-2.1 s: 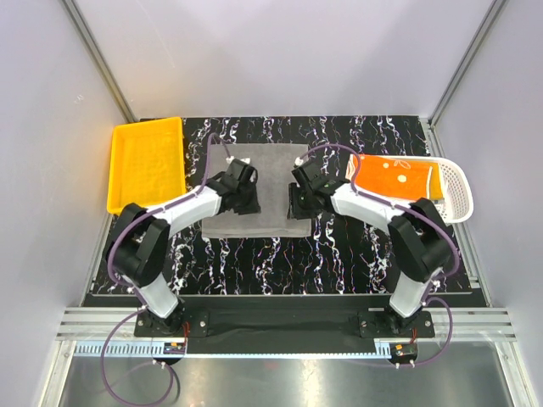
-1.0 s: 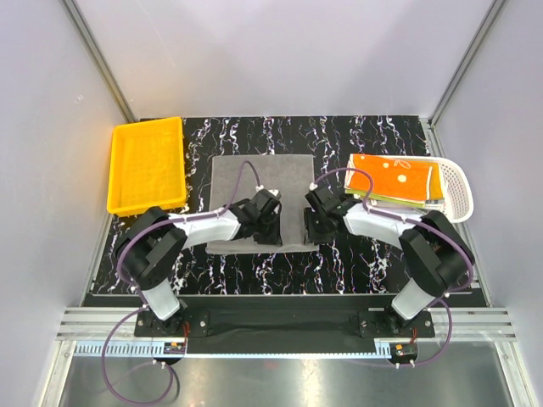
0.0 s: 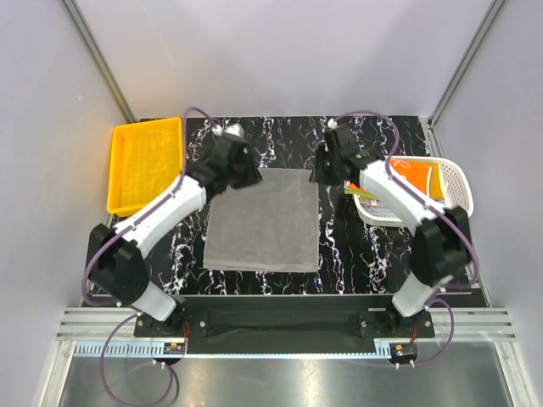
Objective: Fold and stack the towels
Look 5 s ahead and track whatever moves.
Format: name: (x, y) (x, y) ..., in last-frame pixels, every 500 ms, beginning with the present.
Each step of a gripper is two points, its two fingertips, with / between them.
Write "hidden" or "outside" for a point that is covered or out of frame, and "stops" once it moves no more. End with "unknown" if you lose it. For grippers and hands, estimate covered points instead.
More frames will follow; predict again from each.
grey towel: (263, 220) (263, 220) (263, 218) (262, 216) (262, 215) (262, 215) (263, 215) (265, 209) (267, 201) (268, 198) (268, 205)
robot's left gripper: (255, 181)/(262, 180) (219, 178)/(227, 177) (212, 174)/(221, 173) (212, 174)/(221, 172) (212, 172)/(222, 168) (213, 169)/(223, 165) (216, 170)/(221, 168) (221, 166)/(221, 166) (222, 154)/(222, 154) (218, 146)/(218, 146) (218, 176)/(218, 176)
robot's right gripper: (311, 181)/(318, 182) (312, 169)/(321, 170) (315, 175)/(324, 176) (313, 171)/(322, 172) (311, 169)/(320, 170) (308, 169)/(317, 170) (311, 171)/(314, 172) (312, 164)/(312, 164) (311, 150)/(311, 150) (316, 151)/(316, 151) (322, 174)/(322, 174)

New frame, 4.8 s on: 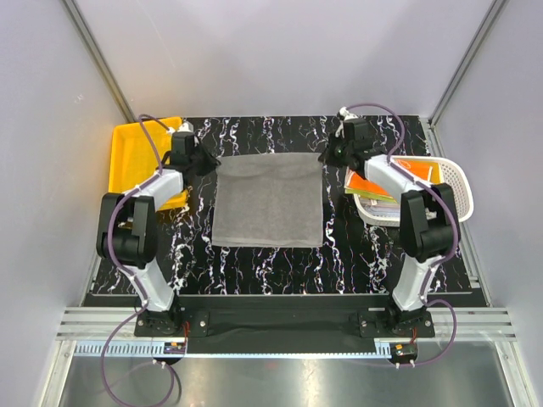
grey towel: (268, 200) (268, 215) (268, 219) (269, 222) stops
robot's left gripper: (218, 163)/(218, 163) (218, 189)/(218, 189) (212, 195)/(212, 195) (212, 214)/(212, 214) (211, 220)/(214, 218) (213, 202)/(219, 198) (242, 204)/(247, 202) (234, 226)/(239, 224) (230, 238)/(234, 237) (255, 204)/(260, 202) (290, 235)/(295, 235)
robot's right gripper: (321, 159)/(321, 159) (322, 192)/(322, 192) (324, 197)/(324, 197) (323, 218)/(323, 218) (323, 224)/(323, 224) (321, 211)/(331, 214) (299, 213)/(309, 215) (295, 236)/(304, 237) (297, 244)/(306, 245) (314, 223)/(333, 227) (310, 220)/(330, 225)

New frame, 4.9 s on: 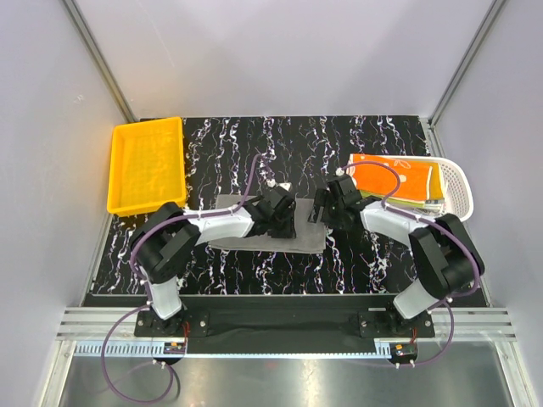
grey towel: (269, 225) (269, 225) (282, 217) (312, 193) (338, 167) (348, 158) (367, 158) (386, 171) (393, 176) (396, 178) (396, 180)
robot's left gripper: (290, 235)/(295, 235) (291, 236)/(295, 235) (280, 204)/(286, 204) (260, 203)/(266, 203) (257, 204)/(263, 204) (257, 204)/(263, 204) (258, 204)/(264, 204) (261, 207)/(267, 208) (264, 208)/(269, 209) (264, 209)/(270, 210) (262, 202)/(269, 203)
robot's right gripper: (310, 220)/(331, 225) (308, 224)/(312, 225) (319, 202)/(319, 202) (341, 157)/(341, 157) (357, 137)/(357, 137) (367, 124)/(367, 124) (400, 124)/(400, 124) (433, 165)/(433, 165) (445, 172)/(445, 172) (432, 171)/(459, 182) (415, 157)/(443, 169)

